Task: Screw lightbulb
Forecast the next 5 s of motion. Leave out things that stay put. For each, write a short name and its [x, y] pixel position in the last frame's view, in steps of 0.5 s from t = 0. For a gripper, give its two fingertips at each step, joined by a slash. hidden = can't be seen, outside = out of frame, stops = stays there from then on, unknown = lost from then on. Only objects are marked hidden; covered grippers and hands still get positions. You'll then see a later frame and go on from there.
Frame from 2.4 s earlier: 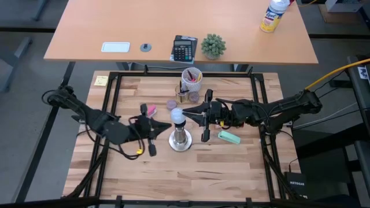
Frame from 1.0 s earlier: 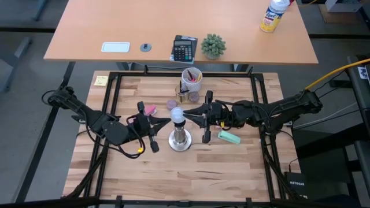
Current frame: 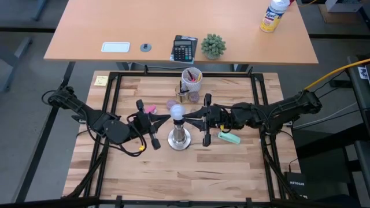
robot's right gripper: [183, 118]/[183, 115] [183, 117]/[183, 114] [186, 100]/[187, 98] [183, 103]/[184, 100] [182, 107]/[183, 105] stops

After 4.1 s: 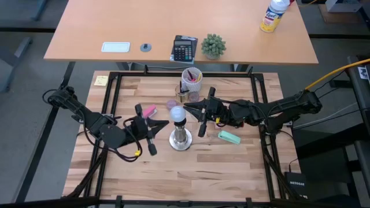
robot's left gripper: [169, 121]/[169, 121] [172, 121]/[172, 121] [172, 119]/[172, 119] [171, 117]/[171, 117] [171, 117]/[171, 117] [171, 116]/[171, 116] stops
robot's right gripper: [184, 107]/[184, 105] [184, 108]/[184, 105] [183, 110]/[184, 108] [183, 110]/[184, 108] [183, 111]/[184, 109] [184, 115]/[184, 113] stops

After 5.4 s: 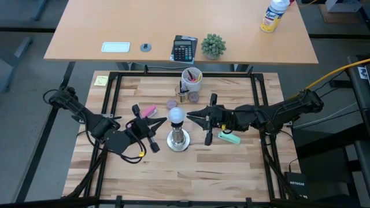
robot's left gripper: [167, 118]/[167, 118] [171, 126]/[171, 126] [174, 127]/[174, 128] [172, 123]/[172, 123] [170, 121]/[170, 121] [169, 119]/[169, 119] [168, 118]/[168, 118] stops
robot's right gripper: [187, 115]/[187, 113] [187, 102]/[188, 100] [183, 107]/[184, 105] [182, 107]/[183, 105] [182, 111]/[182, 109] [182, 112]/[183, 109] [182, 113]/[183, 111] [183, 120]/[184, 118] [184, 120]/[184, 118] [185, 114]/[186, 112] [185, 113]/[186, 111]

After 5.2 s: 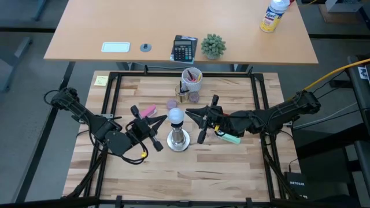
robot's left gripper: [167, 115]/[167, 116] [164, 124]/[164, 124] [174, 131]/[174, 131] [173, 126]/[173, 126] [171, 122]/[171, 122] [170, 121]/[170, 121] [168, 118]/[168, 118] [170, 114]/[170, 114] [169, 113]/[169, 113] [168, 114]/[168, 114] [162, 112]/[162, 112]
robot's right gripper: [186, 111]/[187, 109] [186, 109]/[187, 107] [183, 107]/[183, 105] [182, 109]/[183, 106] [182, 111]/[182, 109] [182, 117]/[183, 115] [183, 120]/[184, 118] [183, 123]/[184, 121] stops

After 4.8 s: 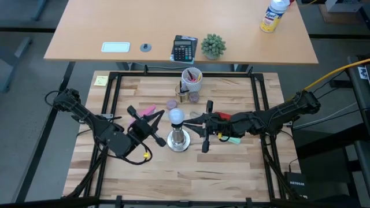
robot's left gripper: [164, 111]/[164, 111] [161, 116]/[161, 116] [163, 126]/[163, 126] [173, 127]/[173, 127] [174, 126]/[174, 126] [172, 123]/[172, 123] [172, 124]/[172, 124] [170, 128]/[170, 128] [171, 125]/[171, 125] [169, 123]/[169, 123] [168, 121]/[168, 121]
robot's right gripper: [183, 123]/[184, 121] [184, 123]/[184, 120] [187, 117]/[188, 115] [187, 102]/[188, 100] [181, 109]/[182, 107] [181, 110]/[181, 108] [180, 112]/[181, 110] [181, 108]/[182, 106] [180, 111]/[181, 109] [180, 113]/[181, 110] [182, 121]/[183, 118]

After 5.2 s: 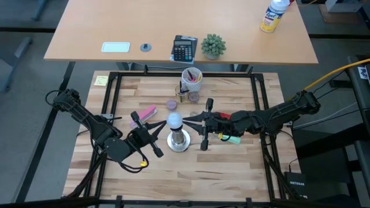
robot's left gripper: [168, 120]/[168, 121] [169, 115]/[169, 115] [169, 114]/[169, 114] [166, 117]/[166, 117] [167, 130]/[167, 130] [172, 126]/[172, 126] [171, 121]/[171, 121] [169, 119]/[169, 119] [170, 114]/[170, 114] [167, 111]/[167, 111] [162, 117]/[162, 117]
robot's right gripper: [182, 121]/[182, 119] [182, 122]/[182, 119] [182, 122]/[183, 120] [184, 120]/[184, 117] [188, 107]/[189, 105] [183, 106]/[184, 104] [181, 111]/[182, 109] [183, 119]/[183, 117] [182, 124]/[182, 121] [182, 122]/[182, 120] [184, 121]/[184, 118]

